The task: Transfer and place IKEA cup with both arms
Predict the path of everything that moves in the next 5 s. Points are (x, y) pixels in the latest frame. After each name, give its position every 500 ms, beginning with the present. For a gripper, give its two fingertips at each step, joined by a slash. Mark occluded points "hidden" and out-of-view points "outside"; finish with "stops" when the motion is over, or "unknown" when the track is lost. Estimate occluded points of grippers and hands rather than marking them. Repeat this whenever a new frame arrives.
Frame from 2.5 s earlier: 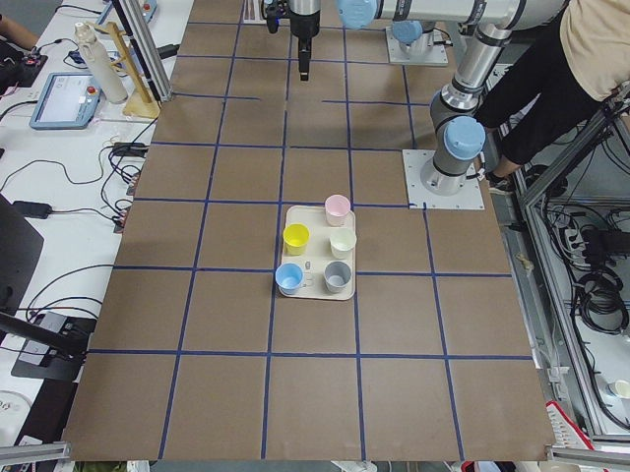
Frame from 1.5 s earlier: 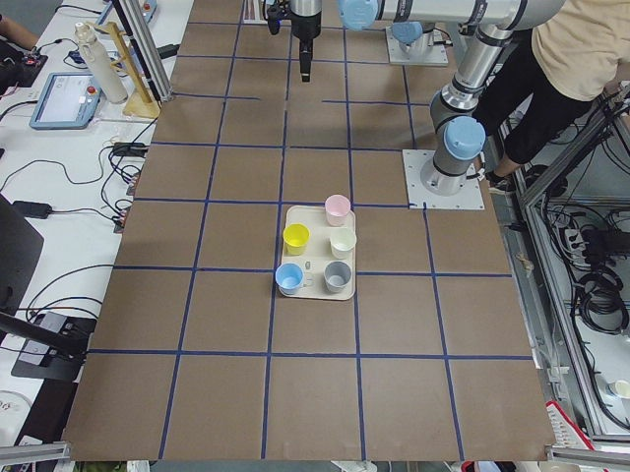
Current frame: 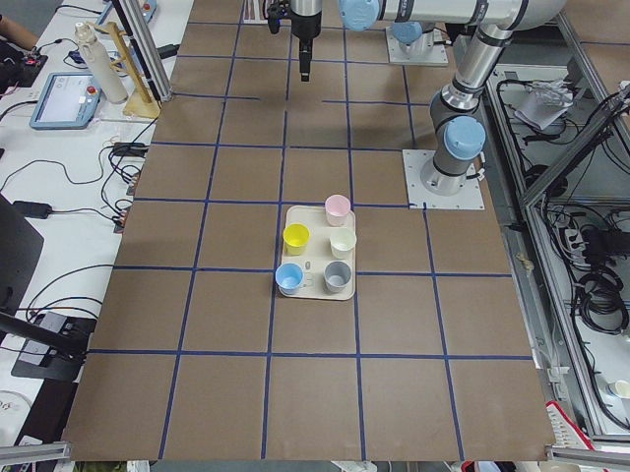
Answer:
light blue cup: hidden hidden hidden hidden (295, 4) (298, 7) (301, 9) (304, 11) stops
robot's left gripper: (305, 81)/(306, 61) (305, 78)/(305, 55) (314, 64)/(311, 35) (321, 49)/(317, 16) (322, 46)/(315, 15) (316, 48)/(308, 20) (311, 47)/(302, 19) (312, 42)/(305, 14) (312, 37)/(306, 12) (312, 30)/(308, 13) (312, 21)/(311, 19)
robot's right gripper: outside outside outside outside/(297, 0) outside outside/(303, 4) outside/(308, 9) outside/(314, 11) stops

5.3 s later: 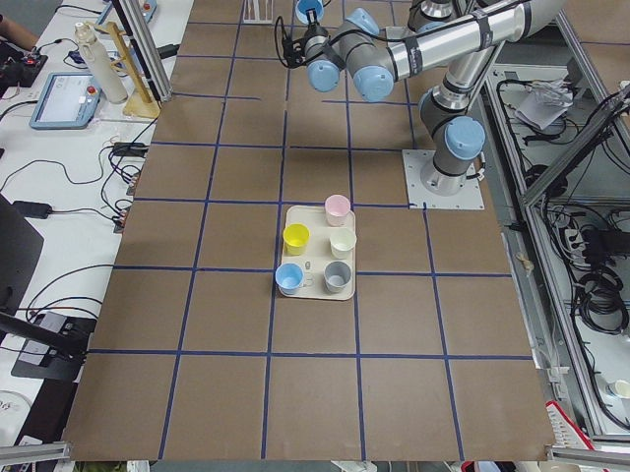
light blue cup: (309, 9) (310, 9) hidden hidden hidden hidden (299, 207) stops
robot's left gripper: (312, 21)/(312, 19) (312, 20)/(312, 19) (319, 29)/(319, 28) (325, 67)/(325, 66) (315, 122)/(315, 121) (296, 175)/(296, 174) (295, 214)/(295, 213) stops
robot's right gripper: outside/(316, 11) outside/(315, 11) outside/(302, 2) outside outside stops

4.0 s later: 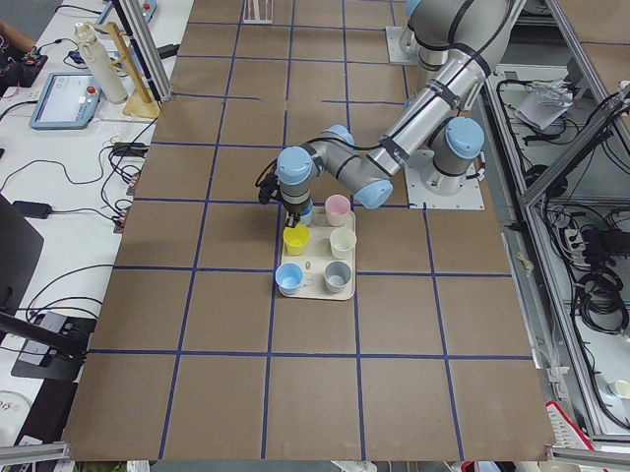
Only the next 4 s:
robot's left gripper: (297, 220)/(298, 219) (297, 218)/(298, 217) (298, 217)/(298, 216) (298, 217)/(298, 216) (297, 219)/(299, 214) (296, 218)/(299, 206) (284, 176)/(288, 163) (282, 100)/(284, 81) (292, 68)/(294, 49)

